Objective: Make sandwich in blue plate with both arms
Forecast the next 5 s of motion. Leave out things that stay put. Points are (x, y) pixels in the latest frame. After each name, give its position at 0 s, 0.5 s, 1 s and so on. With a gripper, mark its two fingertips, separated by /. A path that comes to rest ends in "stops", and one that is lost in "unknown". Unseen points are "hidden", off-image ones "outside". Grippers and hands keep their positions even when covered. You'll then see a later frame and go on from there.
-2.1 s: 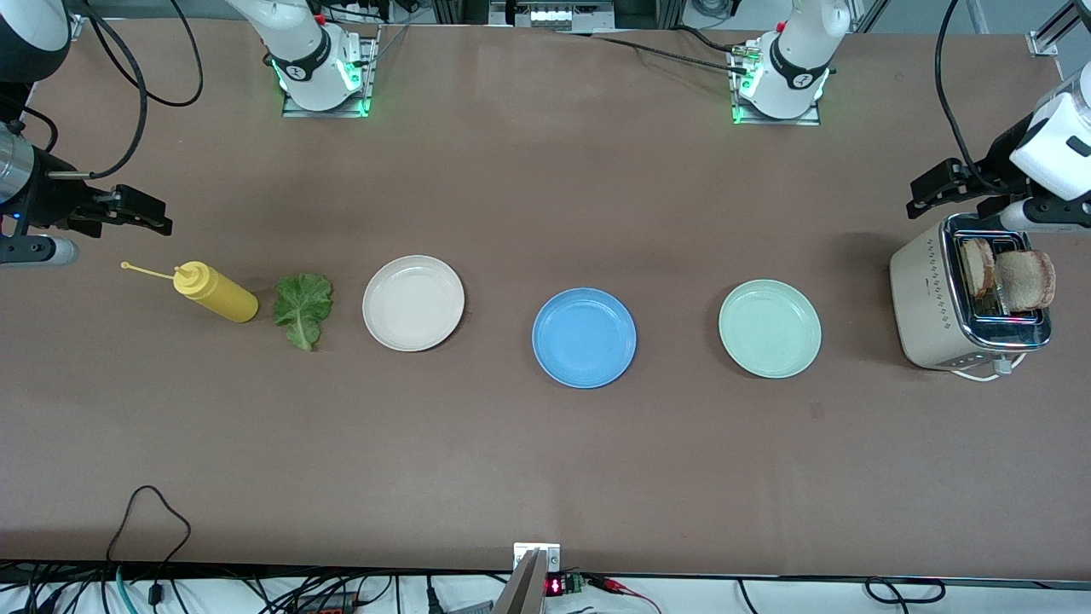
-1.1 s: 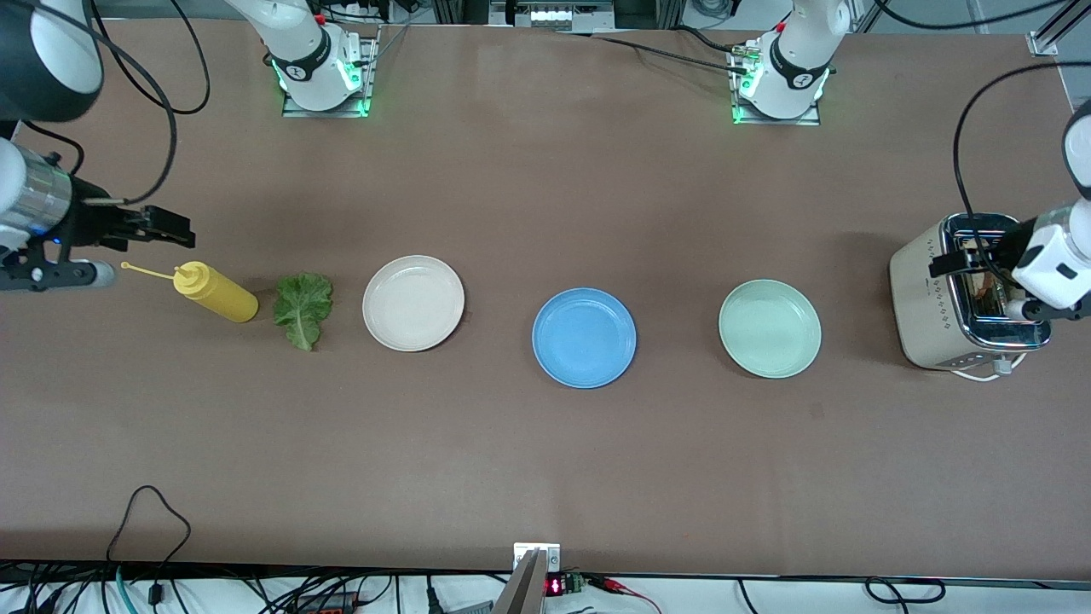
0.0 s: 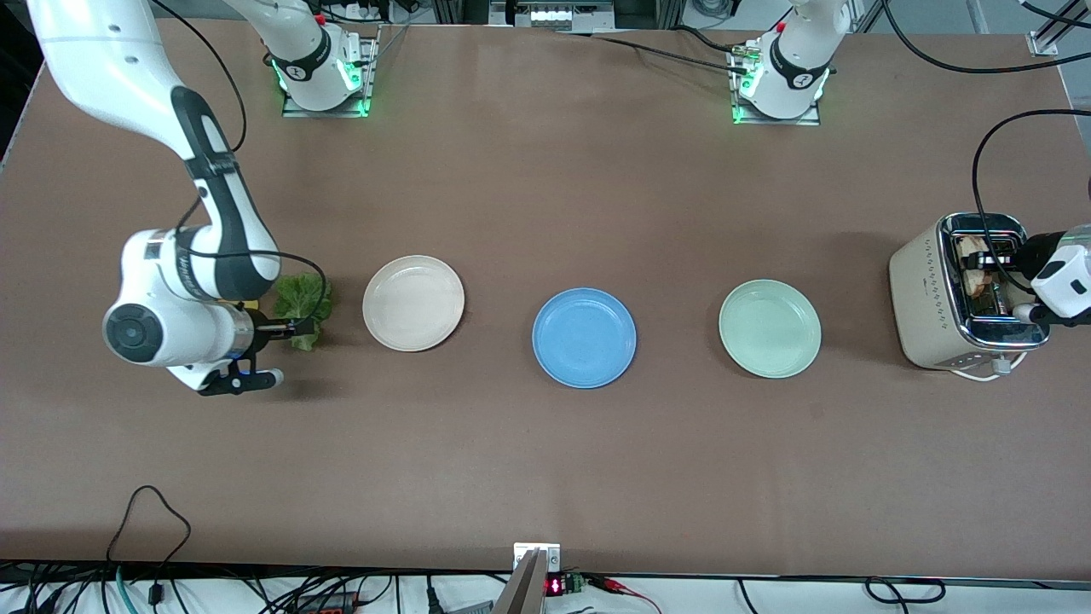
green lettuce leaf: (303, 309) (303, 309) (304, 307) (305, 305) (302, 299) (354, 289) (377, 285) (392, 284) (422, 283) (496, 288) (573, 313)
bread slice: (979, 268) (993, 258) (885, 270) (773, 283) (640, 316) (581, 311) (577, 313) (581, 319) (585, 322) stops
robot's left gripper: (962, 264)/(973, 264) (1004, 246)/(1010, 246) (938, 233)/(944, 234) (785, 259)/(790, 261) (643, 283)/(648, 284) (579, 295)/(583, 295) (562, 299)/(566, 300) (577, 327)/(594, 327) (586, 347)/(626, 348) (636, 347)/(683, 352) (797, 338)/(857, 338)
robot's right gripper: (259, 334)/(305, 328) (278, 335)/(321, 329) (296, 334)/(305, 332) (298, 335)/(300, 334) (284, 331)/(286, 331) (330, 317)/(332, 318) (373, 306)/(374, 307) (376, 307)/(377, 308) (380, 308)/(382, 309) (462, 304)/(463, 305) (543, 322)/(544, 324)

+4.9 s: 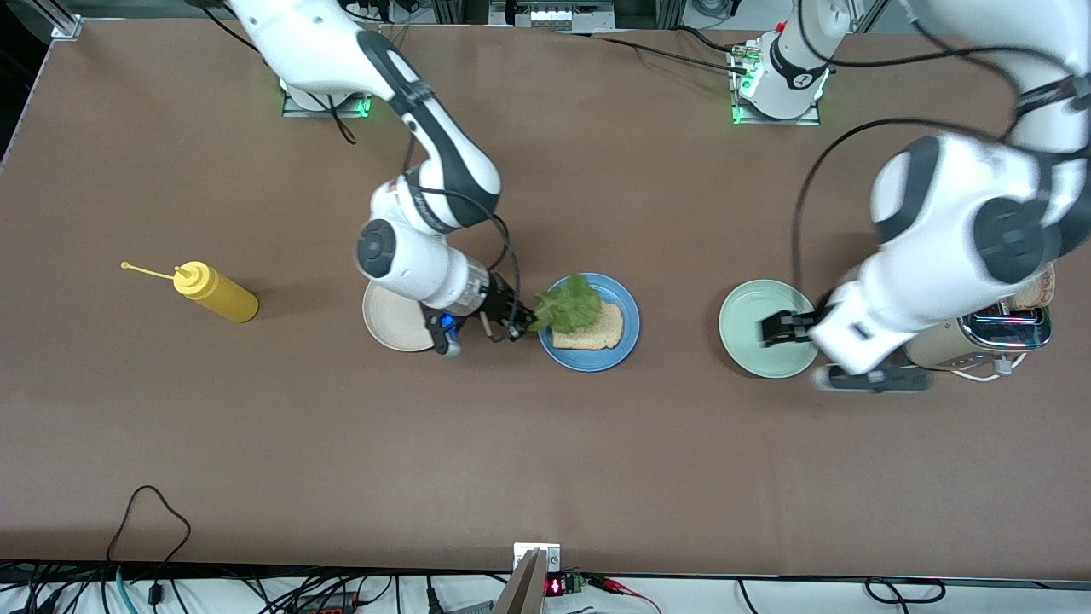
green lettuce leaf: (568, 307) (588, 331) stops
robot's left gripper: (762, 341)/(819, 344) (907, 291)/(974, 289) (904, 250)/(971, 249) (905, 250)/(972, 249) (908, 232)/(975, 231) (910, 225)/(978, 225) stops
robot's right gripper: (529, 318)/(529, 320) (561, 324)/(566, 336) (503, 324)/(525, 363) (356, 297)/(392, 331) (236, 270)/(282, 286) (150, 244)/(199, 231) (86, 259)/(129, 220) (92, 277)/(126, 232) (108, 285)/(134, 240) (120, 288)/(144, 244) (162, 295)/(181, 253)

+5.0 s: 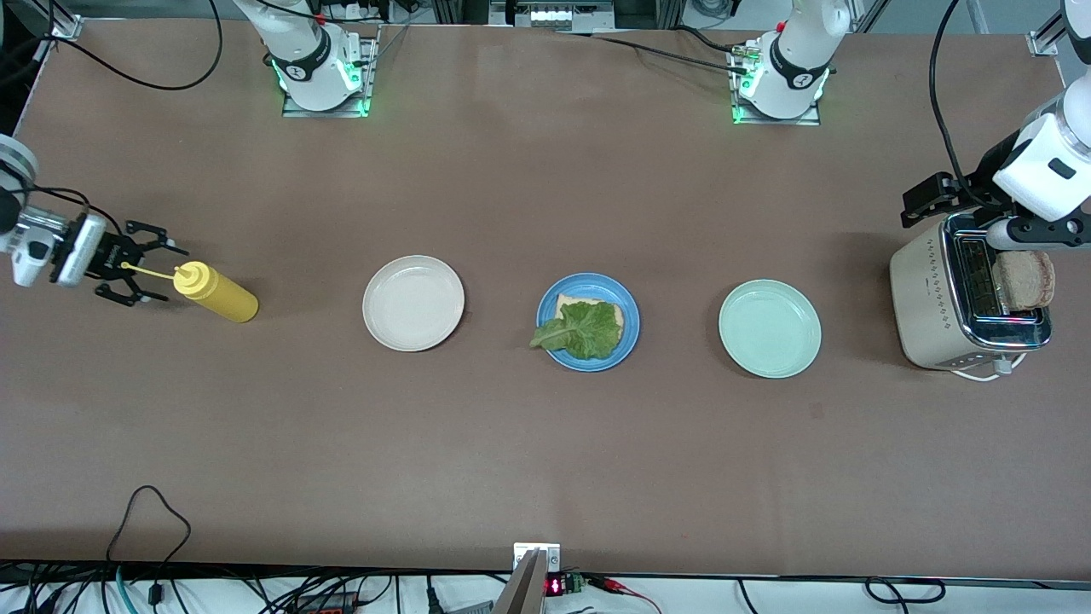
yellow mustard bottle: (215, 292) (217, 294) (220, 302) (219, 314) (218, 323) (257, 313) (330, 297) (402, 285) (465, 281) (462, 291) (429, 308)
robot's left gripper: (905, 221)/(972, 221) (906, 221)/(972, 221) (926, 231)/(992, 228) (925, 234)/(991, 231) (923, 236)/(988, 234) (925, 237)/(990, 234) (930, 239)/(994, 235) (935, 241)/(1000, 236) (935, 240)/(999, 235) (929, 241)/(992, 237) (938, 243)/(1002, 238)
robot's right gripper: (166, 296)/(184, 255) (200, 319)/(218, 277) (219, 329)/(235, 290) (225, 328)/(235, 304) (218, 340)/(231, 317) (236, 330)/(251, 306) (311, 311)/(328, 288) (373, 288)/(387, 266) (439, 279)/(451, 260) (479, 293)/(490, 275) (428, 316)/(443, 297)

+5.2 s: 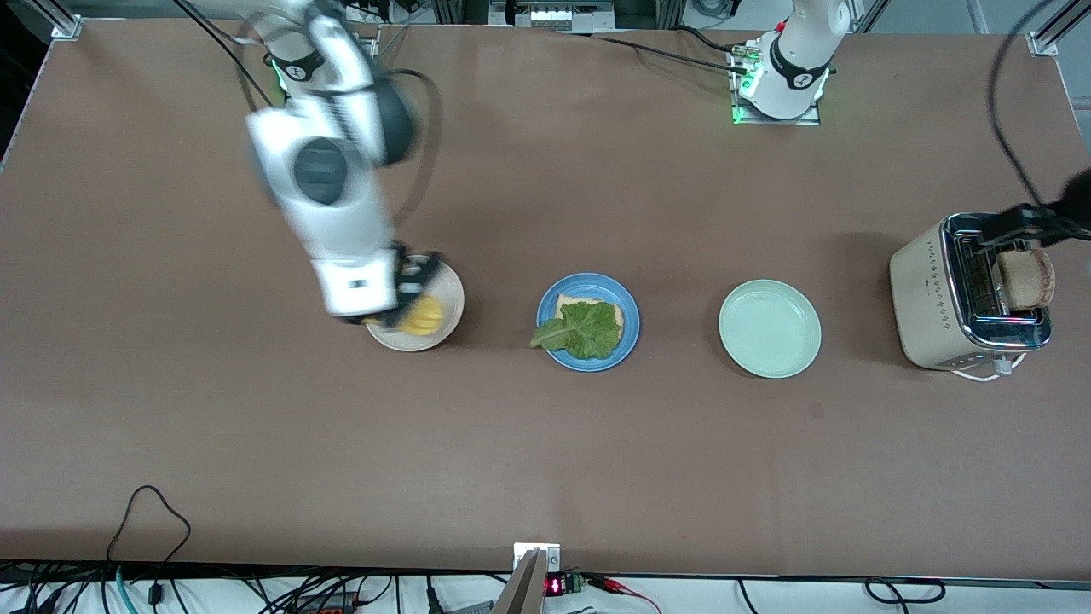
bread slice: (1025, 280) (1025, 280) (1025, 280) (1025, 279) (1043, 264) (924, 253) (728, 271) (598, 299) (580, 309) (589, 317) (596, 323)
yellow mustard bottle: (418, 314) (297, 304) (203, 297) (205, 300) (215, 303) stops
robot's left gripper: (975, 247)/(1039, 243) (1037, 275)/outside (1021, 279)/(1072, 286) (1020, 280)/(1040, 283) (1047, 276)/(1055, 277) (1004, 226)/(1011, 229) (705, 281)/(711, 284) (600, 301)/(607, 303) (581, 304)/(585, 305) (599, 320)/(612, 323) (622, 334)/(646, 340)
robot's right gripper: (371, 317)/(389, 295) (233, 312)/(247, 286) (198, 313)/(208, 288) (209, 315)/(216, 292) (222, 315)/(228, 294) (213, 328)/(226, 284) (197, 328)/(212, 284) (166, 320)/(182, 276) (108, 322)/(132, 277) (6, 312)/(50, 265) (14, 291)/(72, 247)

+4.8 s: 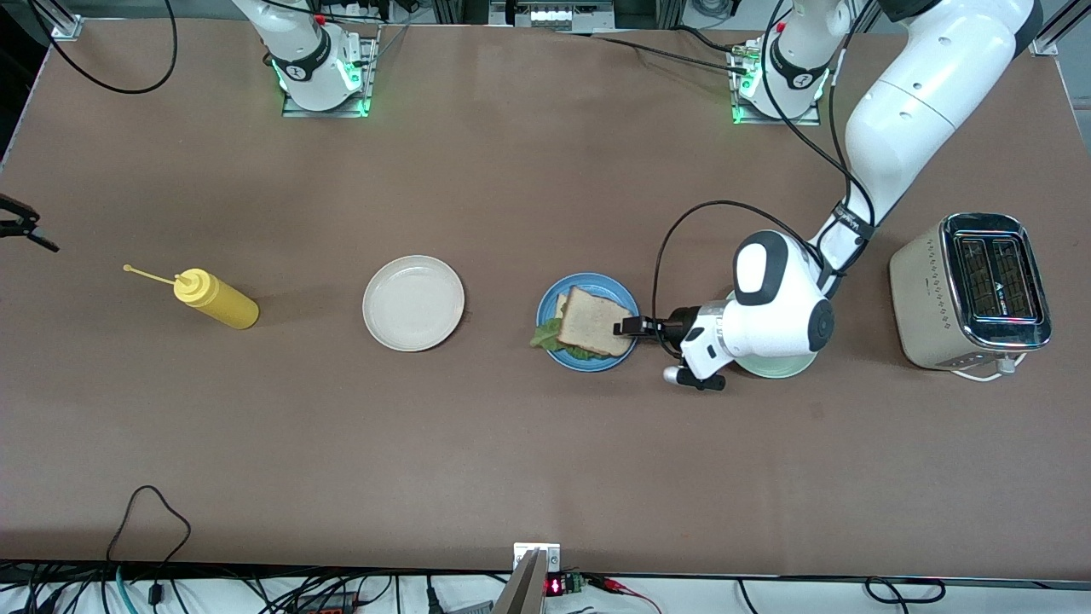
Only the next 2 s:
robot's left gripper: (614, 330)/(635, 334) (647, 340)/(671, 346) (705, 319)/(745, 337) (784, 326)/(837, 342) (927, 288)/(995, 291)
robot's right gripper: outside/(53, 252) (52, 279)/(113, 247) (100, 248)/(162, 234) (104, 240)/(167, 229) (105, 232)/(169, 222)

